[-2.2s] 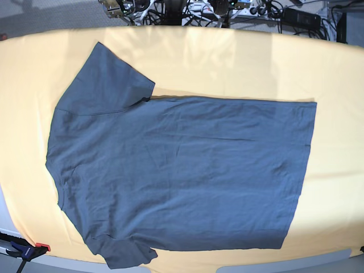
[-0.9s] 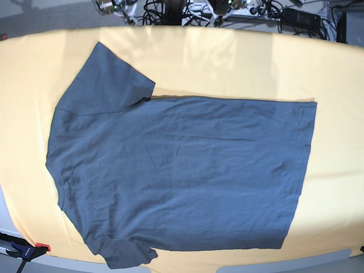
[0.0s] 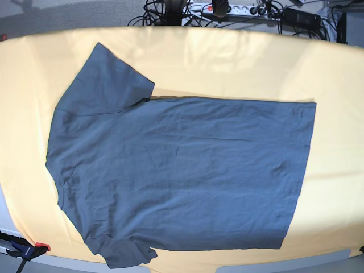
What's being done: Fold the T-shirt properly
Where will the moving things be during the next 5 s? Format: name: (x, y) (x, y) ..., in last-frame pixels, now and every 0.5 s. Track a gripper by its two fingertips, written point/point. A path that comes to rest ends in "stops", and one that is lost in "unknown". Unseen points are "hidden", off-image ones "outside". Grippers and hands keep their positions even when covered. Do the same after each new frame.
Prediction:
robot's left gripper: outside (282, 21)/(281, 21) (296, 78)/(296, 78) (322, 111)/(315, 89) (315, 112)/(314, 91) (303, 124)/(302, 111) (301, 118)/(301, 117) (305, 119)/(305, 118) stops
robot's right gripper: outside (42, 27)/(41, 27) (55, 68)/(54, 69) (56, 72)/(55, 73) (59, 71)/(58, 72) (59, 71)/(58, 72) (73, 63)/(59, 77) (84, 82)/(71, 94) (89, 90)/(77, 101) (84, 94)/(72, 104) (75, 98)/(74, 99)

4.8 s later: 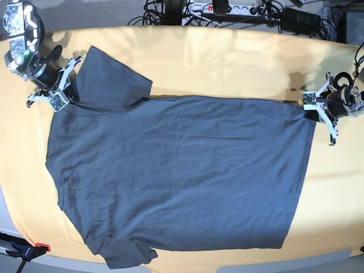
blue T-shirt: (171, 166) (169, 163) (165, 151) (162, 142) (162, 148) (162, 154) (162, 159) (162, 164) stops
robot's left gripper: (304, 119)/(304, 118) (305, 118)/(305, 117) (302, 101)/(302, 100) (298, 91)/(298, 89) (301, 92)/(301, 90) (303, 117)/(303, 115) (300, 146)/(300, 144) (302, 150)/(302, 149) (299, 149)/(299, 148) (298, 143)/(298, 142) (298, 146)/(298, 145)
robot's right gripper: (77, 98)/(76, 99) (66, 100)/(65, 101) (53, 81)/(52, 82) (55, 53)/(54, 54) (41, 68)/(40, 69) (57, 100)/(56, 101) (59, 143)/(58, 144) (62, 146)/(61, 147) (74, 155)/(73, 156) (65, 159)/(64, 160) (64, 160)/(63, 161)

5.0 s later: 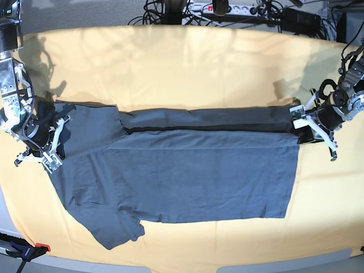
robot's left gripper: (298, 146)/(298, 145) (298, 154)/(298, 151) (295, 139)/(291, 114) (305, 133)/(302, 108) (301, 130)/(299, 106) (297, 142)/(293, 119) (296, 137)/(295, 131) (296, 134)/(295, 133) (297, 134)/(297, 133) stops
robot's right gripper: (64, 160)/(63, 161) (61, 165)/(60, 165) (91, 144)/(76, 164) (97, 92)/(84, 110) (98, 93)/(84, 111) (98, 93)/(84, 111) (97, 93)/(84, 111) (65, 105)/(51, 125) (60, 104)/(47, 124) (54, 106)/(38, 123) (43, 113)/(42, 115)

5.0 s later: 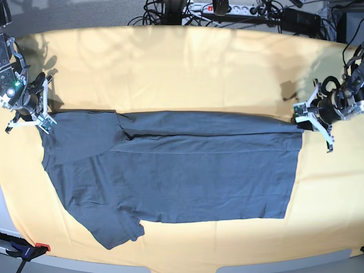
blue T-shirt: (163, 168) (163, 168) (166, 164) (166, 157) (166, 148) (167, 144) (169, 143) (170, 138) (169, 132) (165, 128) (165, 121)
robot's left gripper: (298, 133)/(298, 132) (300, 134)/(300, 133) (305, 126)/(305, 124) (303, 118)/(303, 116) (314, 117)/(314, 115) (311, 115)/(311, 113) (305, 113)/(305, 111) (317, 103)/(317, 101) (317, 108)/(317, 107) (312, 106)/(312, 105) (298, 73)/(299, 71)
robot's right gripper: (43, 113)/(42, 115) (44, 116)/(43, 117) (46, 107)/(45, 108) (44, 99)/(43, 101) (37, 87)/(36, 88) (48, 79)/(48, 81) (64, 54)/(63, 56) (45, 69)/(45, 71) (32, 71)/(32, 73) (29, 62)/(28, 63) (42, 46)/(42, 48)

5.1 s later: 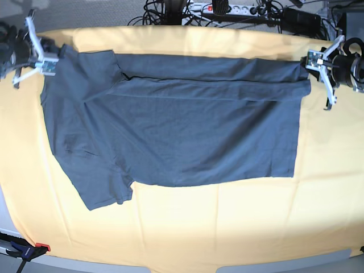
blue T-shirt: (164, 119) (160, 105) (159, 101) (159, 97) (161, 90) (159, 83) stops
robot's left gripper: (301, 66)/(301, 65) (303, 64)/(304, 62) (308, 72)/(308, 71) (300, 54)/(300, 52) (307, 26)/(307, 24) (304, 45)/(305, 44) (301, 53)/(306, 35) (303, 72)/(307, 53) (346, 151)/(337, 132) (347, 148)/(337, 147) (301, 145)/(292, 145)
robot's right gripper: (49, 39)/(48, 40) (37, 23)/(36, 25) (33, 27)/(32, 28) (35, 25)/(35, 27) (38, 25)/(37, 26) (27, 21)/(27, 23) (30, 8)/(25, 27) (35, 16)/(31, 37) (7, 99)/outside outside outside

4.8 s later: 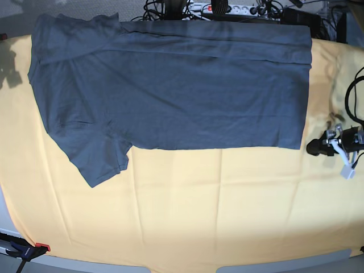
blue T-shirt: (159, 84) (159, 84) (166, 90) (170, 94) (169, 93) (169, 93) (169, 93) (169, 94) (176, 123) (173, 129) (174, 123)
robot's left gripper: (317, 148)/(308, 148) (293, 139)/(287, 139) (298, 169)/(298, 169) (298, 168)/(298, 168) (298, 165)/(297, 165) (298, 165)/(298, 165) (298, 165)/(298, 165) (298, 165)/(298, 165) (309, 188)/(309, 188) (304, 190)/(304, 190) (316, 176)/(315, 176)
robot's right gripper: outside outside outside outside (29, 157)/(15, 158) (57, 159)/(49, 155) (78, 152)/(70, 150) (72, 170)/(71, 170) (65, 195)/(64, 195) (65, 210)/(65, 210) (56, 178)/(55, 178)

